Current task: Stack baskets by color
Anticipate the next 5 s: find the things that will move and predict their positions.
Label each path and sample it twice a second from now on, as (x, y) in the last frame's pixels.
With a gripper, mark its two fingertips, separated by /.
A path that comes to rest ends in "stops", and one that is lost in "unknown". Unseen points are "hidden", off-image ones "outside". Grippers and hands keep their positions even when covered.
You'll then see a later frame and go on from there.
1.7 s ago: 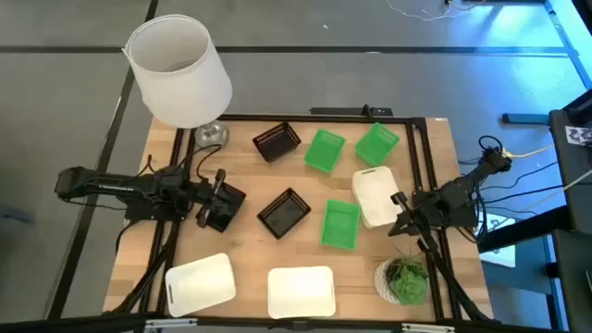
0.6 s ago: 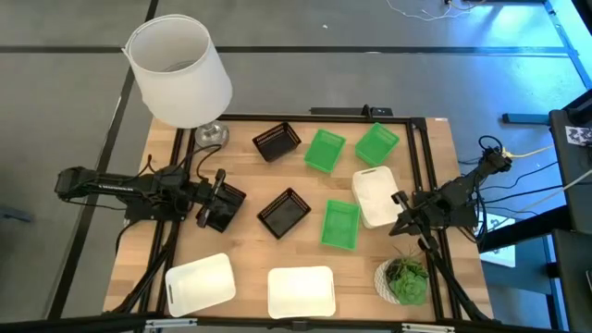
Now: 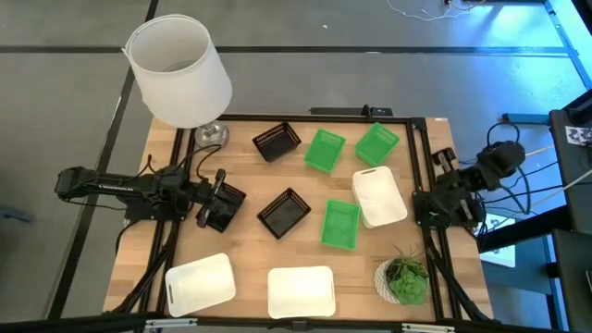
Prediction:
robot's right gripper: (429, 196)/(429, 196) (404, 187)/(404, 187) (405, 184)/(405, 183) (388, 176)/(388, 176) (371, 190)/(371, 190) (355, 209)/(355, 208) (344, 199)/(345, 190) (338, 203)/(339, 194) (333, 202)/(335, 195) stops

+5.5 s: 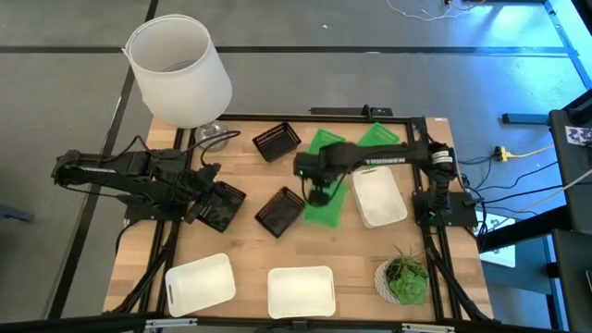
green plastic basket: (326, 203) (321, 159) (331, 146) (336, 147) (336, 158) (335, 161) stops
green plastic basket: (325, 151) (325, 151) (325, 151) (328, 154) (332, 159) (333, 162) stops
robot's right gripper: (318, 178)/(318, 178) (321, 127)/(321, 127) (333, 121)/(333, 121) (338, 128)/(338, 128) (335, 139)/(335, 139) (334, 141)/(335, 140) (333, 140)/(335, 136) (334, 133)/(334, 133) (337, 140)/(338, 140) (348, 134)/(349, 134) (354, 132)/(360, 133)

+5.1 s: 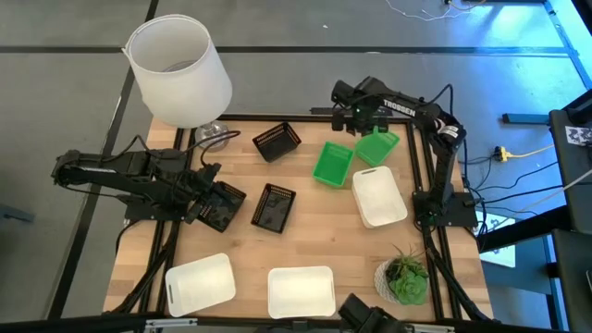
green plastic basket: (376, 144) (376, 142) (376, 144) (372, 137) (353, 139) (337, 155) (335, 160) stops
robot's left gripper: (233, 206)/(233, 206) (233, 206)/(233, 206) (233, 206)/(233, 206) (233, 206)/(233, 206) (231, 208)/(231, 208) (225, 216)/(225, 216) (223, 217)/(223, 217) (220, 218)/(220, 218) (221, 218)/(221, 218) (221, 217)/(221, 217) (225, 211)/(225, 211)
robot's right gripper: (356, 135)/(362, 136) (356, 142)/(362, 143) (358, 142)/(363, 143) (360, 141)/(360, 141) (342, 139)/(342, 139) (322, 160)/(322, 160) (321, 154)/(322, 154) (326, 158)/(327, 158) (325, 153)/(328, 154) (311, 151)/(314, 150) (304, 184)/(306, 181)

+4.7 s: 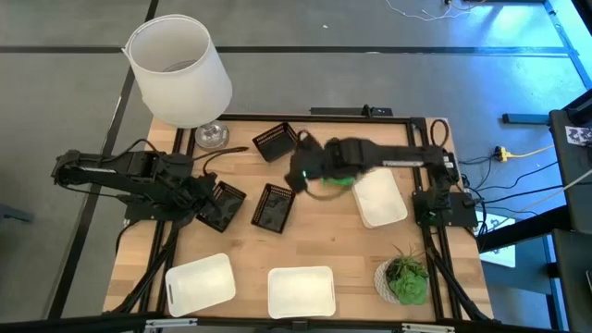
robot's left gripper: (223, 216)/(223, 216) (228, 206)/(228, 206) (211, 185)/(211, 185) (201, 193)/(203, 195) (211, 197)/(214, 199) (224, 210)/(227, 212) (230, 211)/(233, 213) (232, 212)/(235, 215) (228, 213)/(231, 216) (231, 211)/(234, 213) (232, 216)/(234, 219)
robot's right gripper: (303, 164)/(305, 162) (310, 191)/(312, 187) (318, 215)/(320, 212) (323, 234)/(325, 230) (324, 236)/(326, 232) (325, 237)/(327, 233) stops

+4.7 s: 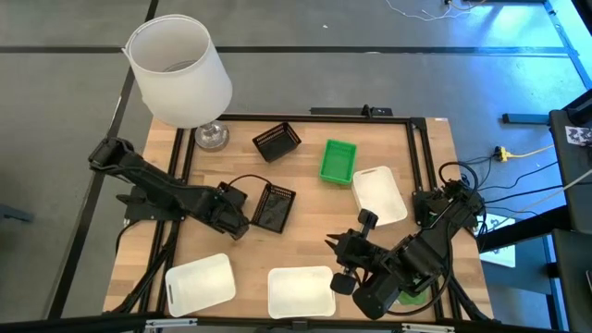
black mesh basket: (274, 208) (274, 208) (274, 208) (274, 208) (274, 208) (274, 208) (274, 208) (270, 207) (263, 204) (259, 200) (257, 199)
black mesh basket: (221, 206) (221, 206) (221, 206) (222, 203) (224, 196) (242, 197) (266, 202) (270, 199) (267, 195) (259, 192) (257, 194)
robot's left gripper: (232, 213)/(234, 216) (231, 216)/(234, 219) (231, 216)/(234, 219) (230, 211)/(232, 214) (231, 209)/(232, 209) (246, 212)/(246, 212) (272, 218)/(272, 218) (285, 209)/(285, 209) (277, 206)/(277, 206) (267, 204)/(267, 204) (266, 205)/(268, 208)

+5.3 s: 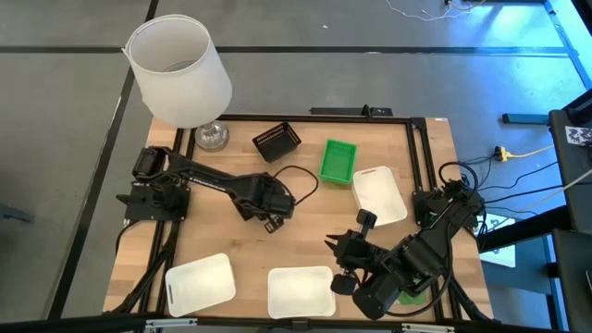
robot's left gripper: (263, 205)/(265, 209) (262, 203)/(264, 207) (251, 200)/(252, 205) (233, 205)/(233, 210) (223, 194)/(223, 199) (221, 191)/(221, 196) (219, 190)/(219, 194) (217, 180)/(218, 185) stops
robot's right gripper: (326, 241)/(327, 237) (327, 242)/(328, 238) (306, 207)/(308, 204) (290, 157)/(290, 153) (279, 155)/(278, 152) (281, 147)/(281, 145) (286, 137)/(287, 131) (286, 141)/(286, 135) (284, 149)/(284, 143) (284, 152)/(285, 146) (284, 155)/(284, 150)

